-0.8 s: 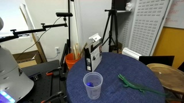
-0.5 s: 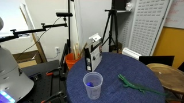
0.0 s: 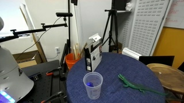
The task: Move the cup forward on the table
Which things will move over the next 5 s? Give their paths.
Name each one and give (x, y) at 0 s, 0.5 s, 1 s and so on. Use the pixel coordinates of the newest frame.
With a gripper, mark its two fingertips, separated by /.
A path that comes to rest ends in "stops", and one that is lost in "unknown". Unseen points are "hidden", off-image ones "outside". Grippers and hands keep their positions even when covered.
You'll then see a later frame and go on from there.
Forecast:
clear plastic cup: (93, 86) (93, 86) (93, 86) (93, 86) (93, 86) (93, 86) (93, 86) (93, 86) (93, 86) (93, 85) (97, 78)
blue-capped marker: (93, 87) (93, 87) (93, 87) (93, 87) (93, 87) (93, 87) (93, 87) (93, 87) (92, 87) (92, 87) (95, 77)
gripper: (74, 4)/(76, 5) (80, 17)/(84, 16) (86, 33)/(91, 30) (84, 49)/(91, 44) (85, 66)/(92, 57) (85, 75)/(92, 66) (86, 79)/(92, 70) (89, 79)/(95, 71) (91, 81)/(94, 75) (94, 79)/(94, 78) (98, 70)/(98, 70)

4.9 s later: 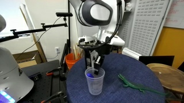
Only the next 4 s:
clear plastic cup: (95, 81) (102, 70) (109, 58) (115, 55) (120, 54) (121, 57) (120, 61) (121, 62) (121, 63)
blue-capped marker: (93, 80) (101, 69) (108, 58) (113, 54) (118, 53) (119, 57) (119, 61) (120, 62) (120, 63)
gripper: (97, 74)/(97, 74) (103, 60)/(104, 59) (110, 52)/(110, 52) (115, 50)/(115, 50) (120, 49)/(120, 48) (120, 54)/(120, 53) (120, 58)/(120, 57) (122, 57)/(122, 54) (121, 48)/(121, 44)

